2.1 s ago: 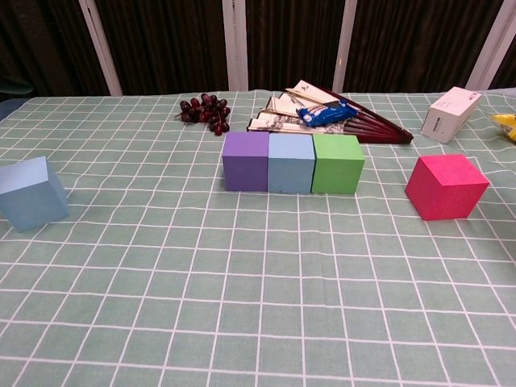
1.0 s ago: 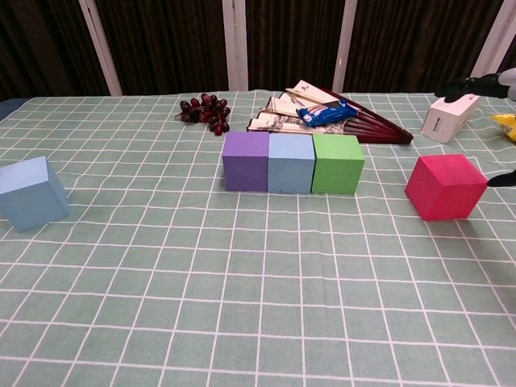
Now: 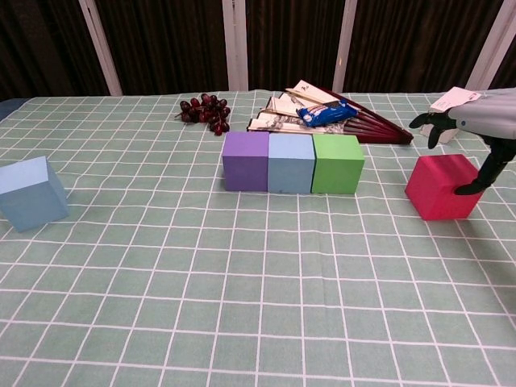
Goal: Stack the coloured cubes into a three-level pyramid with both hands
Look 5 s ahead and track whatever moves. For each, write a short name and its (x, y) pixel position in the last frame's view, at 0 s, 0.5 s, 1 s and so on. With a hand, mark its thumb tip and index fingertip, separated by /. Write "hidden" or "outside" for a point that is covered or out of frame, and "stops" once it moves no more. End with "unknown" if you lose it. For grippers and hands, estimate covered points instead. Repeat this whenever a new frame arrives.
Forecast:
red cube: (446, 186) (445, 178) (436, 137) (400, 104) (343, 106) (322, 110) (321, 113) (320, 122) (323, 123) (322, 127) (322, 127)
right hand: (456, 191)/(431, 147) (455, 184)/(441, 149) (447, 141)/(437, 105) (404, 104)/(408, 67) (343, 106)/(347, 71) (322, 109)/(330, 77) (322, 114)/(327, 81) (319, 123)/(323, 90) (322, 124)/(326, 92) (321, 129)/(324, 96) (320, 128)/(323, 96)

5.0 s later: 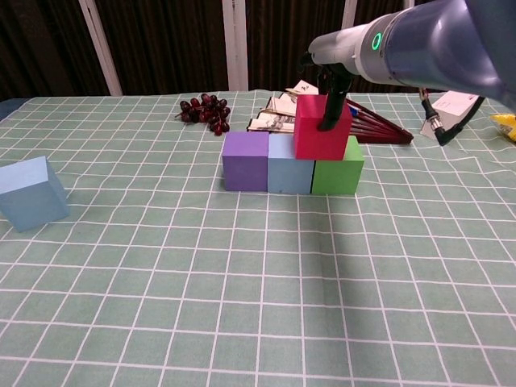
left hand: outside outside outside outside outside outside outside outside (8, 136)/(44, 45) (0, 189)/(31, 113) (0, 206)/(45, 137)
right hand: (320, 128)/(323, 96) (322, 128)/(326, 96) (322, 129)/(325, 96) (321, 130)/(324, 96) (326, 135)/(317, 85) (336, 135)/(321, 69) (444, 112)/(421, 19) outside outside outside outside

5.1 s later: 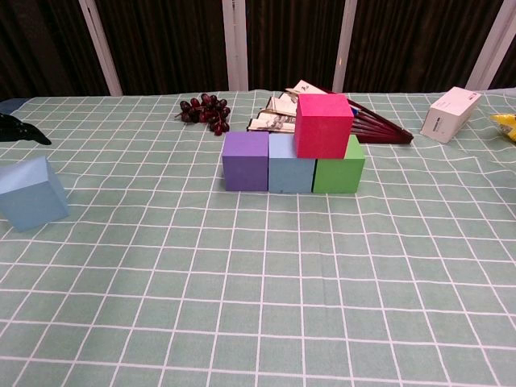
light blue cube: (30, 193) (40, 191) (47, 189) (48, 189) (48, 189) (52, 180) (103, 137) (172, 100) (219, 101) (240, 106) (250, 112)
left hand: (0, 210)/(49, 143) (23, 211)/(92, 148) (41, 211)/(96, 147) (30, 207)/(73, 152) (24, 201)/(56, 159) (31, 189)/(56, 150) (85, 144)/(105, 104) (161, 105)/(172, 66) (213, 105)/(217, 68) (235, 109)/(239, 74) (245, 115)/(248, 80)

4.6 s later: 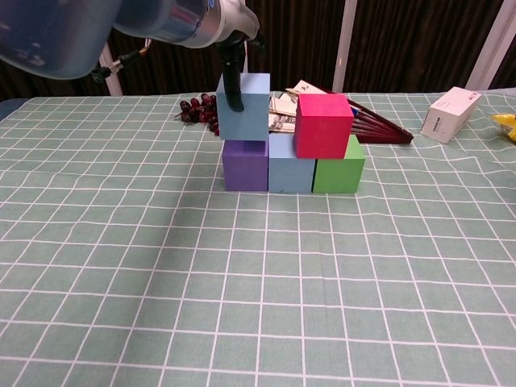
light blue cube: (244, 106) (252, 113) (258, 117) (263, 121) (264, 124) (268, 123) (270, 123) (270, 124) (272, 124) stops
left hand: (239, 110)/(242, 74) (247, 116)/(249, 82) (253, 121)/(256, 86) (258, 124)/(260, 90) (258, 127)/(261, 93) (263, 127)/(265, 93) (265, 127)/(268, 93) (265, 130)/(268, 94) (267, 129)/(269, 94) stops

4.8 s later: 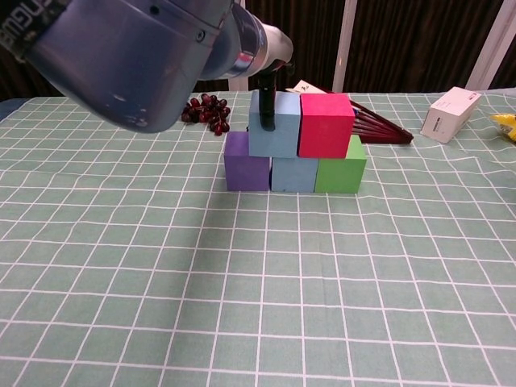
left hand: (269, 129)/(272, 94) (271, 128)/(273, 93) (272, 128)/(274, 93) (274, 128)/(275, 93) (274, 129)/(276, 94) (271, 131)/(276, 92) (266, 132)/(278, 78) (241, 123)/(253, 59) (149, 127)/(160, 44) (50, 150)/(62, 52) outside

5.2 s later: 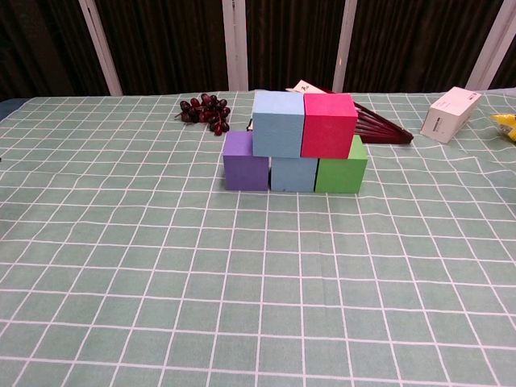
yellow cube: hidden hidden hidden hidden hidden hidden (514, 182) (477, 63) (381, 40) (325, 60) (316, 57)
right hand: outside outside outside outside outside outside outside (489, 40)/(476, 2) (395, 44)/(389, 6) (330, 65)/(330, 26) (318, 60)/(322, 23)

